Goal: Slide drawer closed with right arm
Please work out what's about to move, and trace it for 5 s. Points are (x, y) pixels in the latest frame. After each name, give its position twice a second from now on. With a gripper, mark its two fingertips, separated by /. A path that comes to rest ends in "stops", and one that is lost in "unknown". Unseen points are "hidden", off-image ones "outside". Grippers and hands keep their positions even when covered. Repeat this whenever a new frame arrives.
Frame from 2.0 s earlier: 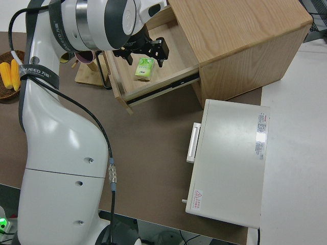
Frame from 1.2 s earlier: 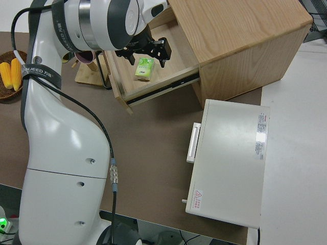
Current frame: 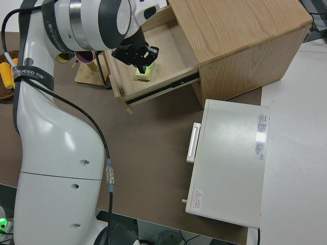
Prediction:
wooden drawer with black handle: (147, 61) (147, 61) (147, 61) (147, 61) (147, 61) (147, 61) (147, 61) (147, 61) (152, 59) (165, 54) (178, 49)
green juice carton: (145, 69) (145, 69) (145, 69) (145, 69) (145, 69) (145, 69) (145, 69) (145, 69) (150, 67) (163, 61) (177, 56)
black robot gripper: (141, 72)/(144, 73) (118, 72)/(121, 71) (96, 71)/(98, 70) (74, 71)/(77, 69) (73, 75)/(76, 73) (80, 79)/(83, 77) (88, 82)/(91, 81) (96, 84)/(99, 82) (106, 80)/(109, 78) (120, 75)/(123, 74) (134, 71)/(137, 69)

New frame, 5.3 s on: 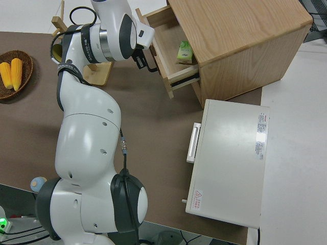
wooden drawer with black handle: (186, 45) (197, 41) (207, 37) (217, 33) stops
green juice carton: (185, 53) (196, 48) hidden hidden hidden hidden hidden hidden hidden hidden hidden
black robot gripper: (143, 67)/(147, 66) (155, 66)/(159, 65) (165, 66)/(168, 64) (174, 65)/(178, 63) (176, 65)/(179, 63) (175, 66)/(179, 64) (175, 66)/(179, 64) (152, 65)/(155, 63) (125, 64)/(128, 61) (127, 68)/(137, 66) (129, 71)/(146, 71)

